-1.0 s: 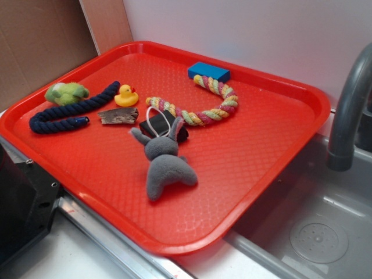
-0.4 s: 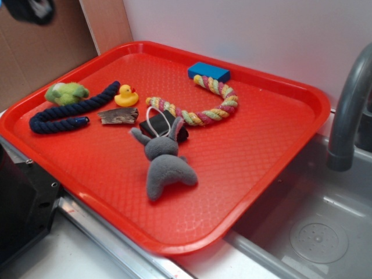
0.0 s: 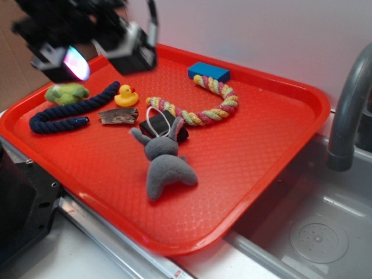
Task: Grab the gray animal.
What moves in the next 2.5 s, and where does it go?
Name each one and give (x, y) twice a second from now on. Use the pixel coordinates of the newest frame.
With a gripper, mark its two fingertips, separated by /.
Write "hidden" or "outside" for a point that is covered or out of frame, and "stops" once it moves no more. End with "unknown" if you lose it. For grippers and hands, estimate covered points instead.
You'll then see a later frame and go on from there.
gray plush rabbit: (164, 160) (149, 140) (133, 120) (115, 91) (84, 29) (68, 7)
robot's right gripper: (89, 79)/(141, 70) (138, 144)/(189, 137) (163, 172)/(202, 174) (106, 94)/(131, 94) (68, 3)/(90, 2) outside/(101, 7)

